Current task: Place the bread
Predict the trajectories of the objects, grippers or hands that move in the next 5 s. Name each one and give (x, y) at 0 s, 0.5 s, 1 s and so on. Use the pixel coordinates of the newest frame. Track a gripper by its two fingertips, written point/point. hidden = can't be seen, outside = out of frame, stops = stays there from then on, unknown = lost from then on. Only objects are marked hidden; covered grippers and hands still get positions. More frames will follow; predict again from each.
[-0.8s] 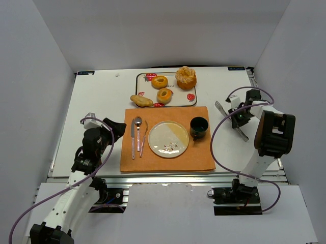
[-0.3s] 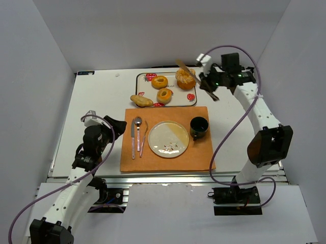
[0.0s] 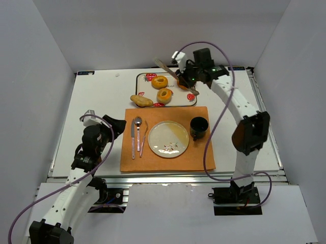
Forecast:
metal tongs: (177, 77) (173, 82) (171, 86) (171, 88) (171, 88) (170, 89) (170, 89) (169, 90) (169, 90) (175, 108) (187, 134)
golden bagel: (159, 82) (159, 82) (159, 82) (159, 82) (160, 82) (160, 81) (160, 82) (158, 83) (155, 82) (154, 99) (163, 127)
robot's left gripper: (115, 127)/(125, 121) (115, 127)/(124, 120) (115, 127)/(124, 120) (115, 126)/(124, 119) (115, 126)/(124, 119) (115, 126)/(124, 119) (115, 126)/(124, 119) (115, 126)/(123, 119) (115, 126)/(123, 119) (119, 122)/(119, 122) (117, 124)/(123, 119)
robot's right gripper: (180, 83)/(181, 81) (173, 88)/(176, 84) (171, 90)/(174, 85) (172, 90)/(175, 85) (172, 91)/(175, 85) (170, 92)/(174, 86) (172, 91)/(175, 85) (172, 94)/(175, 89) (171, 93)/(172, 91) (181, 116)/(182, 113) (196, 145)/(197, 143)

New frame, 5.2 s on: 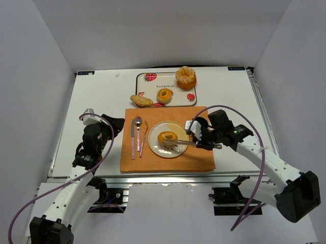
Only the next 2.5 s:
metal tongs: (193, 144) (193, 145) (193, 134) (230, 121) (231, 123) (231, 124)
robot's left gripper: (117, 124)/(123, 119) (116, 122)/(122, 117) (120, 120)/(120, 120) (126, 123)/(130, 120) (143, 135)/(151, 133) (146, 135)/(155, 136)
robot's right gripper: (196, 146)/(197, 143) (196, 150)/(197, 142) (196, 137)/(197, 135) (235, 120)/(236, 119) (229, 131)/(239, 129) (235, 118)/(250, 115)

